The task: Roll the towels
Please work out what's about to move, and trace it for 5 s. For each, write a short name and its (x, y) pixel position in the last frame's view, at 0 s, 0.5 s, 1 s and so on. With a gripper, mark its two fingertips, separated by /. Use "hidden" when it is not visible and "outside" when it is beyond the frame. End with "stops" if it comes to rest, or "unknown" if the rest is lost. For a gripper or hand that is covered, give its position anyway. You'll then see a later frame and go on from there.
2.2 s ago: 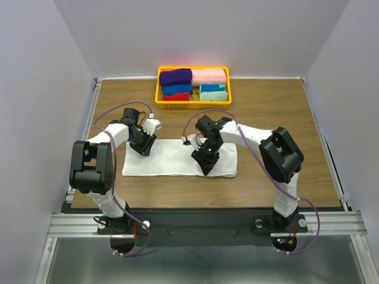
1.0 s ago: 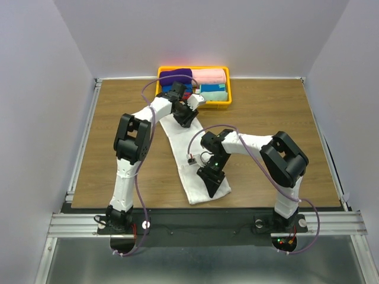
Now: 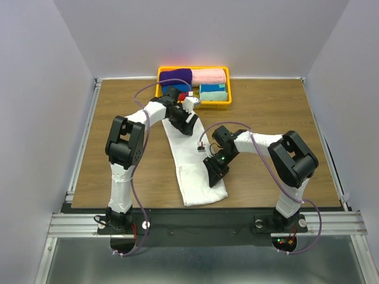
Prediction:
white towel: (193, 159) (196, 157) (196, 157) (196, 157) (196, 158) (196, 158) (196, 158) (198, 156) (197, 151) (196, 148) (195, 145)
robot's left gripper: (184, 127)/(193, 135) (203, 126)/(209, 133) (174, 95)/(186, 105) (171, 138)/(176, 159) (183, 191)/(177, 206) (189, 197)/(184, 207) (187, 203)/(187, 203) (193, 187)/(193, 187) (193, 173)/(193, 173) (191, 168)/(191, 168) (190, 163)/(190, 163)
robot's right gripper: (210, 187)/(212, 185) (203, 192)/(205, 190) (205, 187)/(207, 184) (204, 184)/(207, 182) (207, 189)/(209, 187) (207, 189)/(209, 188) (208, 189)/(210, 188) (207, 168)/(209, 166) (209, 174)/(211, 172) (215, 147)/(218, 145) (209, 166)/(210, 165)

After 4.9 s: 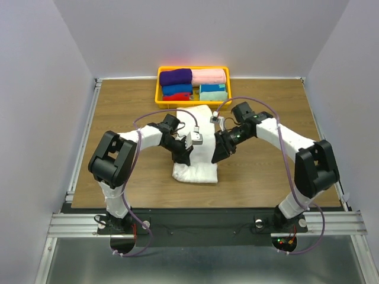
robot's left gripper: (190, 164)/(190, 164) (185, 157)/(186, 161) (177, 145)/(179, 158) (192, 169)/(188, 186) (194, 173)/(193, 179) (197, 180)/(197, 183) (198, 178)/(198, 180) (197, 178)/(197, 178) (196, 178)/(196, 178) (183, 165)/(183, 170) (170, 146)/(173, 161)
robot's right gripper: (211, 162)/(213, 160) (204, 172)/(207, 172) (203, 173)/(206, 173) (203, 173)/(206, 173) (203, 174)/(206, 174) (213, 151)/(221, 148) (227, 155)/(235, 141) (208, 182)/(212, 163) (203, 182)/(204, 175) (206, 182)/(206, 182) (204, 184)/(204, 183)

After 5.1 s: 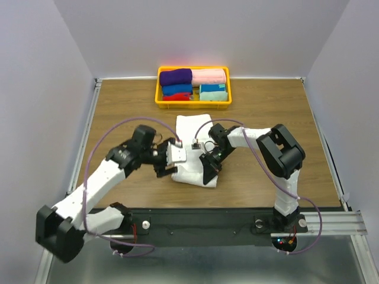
white towel: (194, 151) (194, 153) (195, 153) (195, 150) (195, 149) (194, 150) (192, 153) (192, 156) (194, 162) (196, 164) (196, 164)
robot's left gripper: (174, 152)/(176, 170) (191, 173)/(187, 191) (192, 177)/(190, 184) (196, 178)/(195, 182) (196, 174)/(195, 177) (193, 174)/(193, 176) (191, 175)/(191, 177) (177, 155)/(178, 160) (143, 127)/(151, 142) (178, 169)/(175, 190) (192, 175)/(188, 194)
robot's right gripper: (204, 184)/(204, 184) (203, 184)/(204, 184) (204, 183)/(205, 184) (221, 141)/(227, 138) (235, 150)/(243, 137) (207, 183)/(208, 163) (200, 177)/(200, 173) (200, 184)/(200, 181) (201, 188)/(201, 187) stops

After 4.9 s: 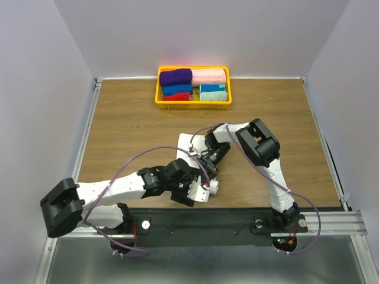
white towel: (196, 164) (197, 164) (198, 165) (198, 164) (197, 163) (196, 164) (194, 165) (193, 167) (193, 170) (194, 172) (196, 173)
robot's left gripper: (193, 174)/(188, 194) (190, 184)/(190, 186) (191, 186)/(191, 189) (192, 180)/(192, 183) (191, 179)/(191, 179) (189, 178)/(190, 179) (184, 167)/(184, 170) (143, 113)/(153, 128) (163, 142)/(169, 162) (188, 178)/(184, 197) (190, 176)/(187, 192)
robot's right gripper: (203, 188)/(203, 189) (203, 185)/(205, 186) (206, 167)/(211, 168) (225, 146)/(230, 136) (210, 180)/(213, 161) (203, 189)/(202, 173) (200, 183)/(200, 181) (199, 183)/(199, 181) (199, 187)/(199, 187) (202, 187)/(202, 187) (202, 187)/(203, 187)

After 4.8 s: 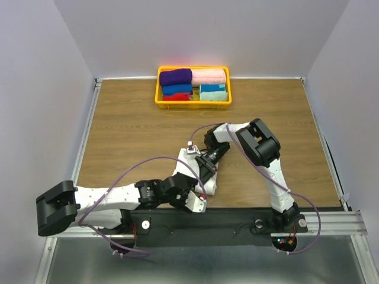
robot's left gripper: (190, 177)/(186, 195) (191, 179)/(191, 184) (194, 185)/(193, 188) (198, 179)/(198, 183) (197, 175)/(197, 176) (196, 174)/(196, 174) (196, 174)/(196, 174) (194, 173)/(195, 173) (186, 162)/(187, 166) (150, 116)/(156, 123) (165, 137)/(171, 156)
robot's right gripper: (202, 187)/(203, 187) (203, 187)/(204, 187) (205, 158)/(209, 154) (227, 126)/(234, 117) (238, 124)/(248, 112) (217, 174)/(221, 154) (211, 186)/(209, 166) (206, 177)/(206, 170) (203, 184)/(203, 177) (202, 186)/(202, 180) (200, 183)/(200, 181)

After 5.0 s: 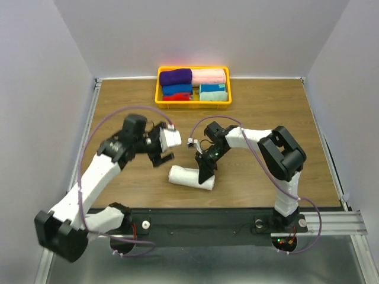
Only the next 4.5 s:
white towel: (191, 177) (194, 176) (194, 176) (195, 175) (198, 178) (200, 181) (200, 180) (198, 178) (189, 156) (171, 100)
robot's left gripper: (166, 137)/(171, 157) (183, 177)/(179, 197) (190, 171)/(186, 190) (195, 169)/(193, 182) (198, 174)/(196, 184) (200, 179)/(198, 189) (201, 179)/(200, 185) (201, 178)/(200, 182) (186, 168)/(187, 173) (164, 86)/(166, 92)
robot's right gripper: (200, 183)/(200, 181) (202, 182)/(202, 182) (203, 180)/(203, 180) (203, 181)/(203, 181) (207, 165)/(209, 166) (232, 141)/(237, 139) (241, 148)/(246, 140) (223, 166)/(229, 149) (240, 137)/(252, 126) (237, 138)/(249, 128)

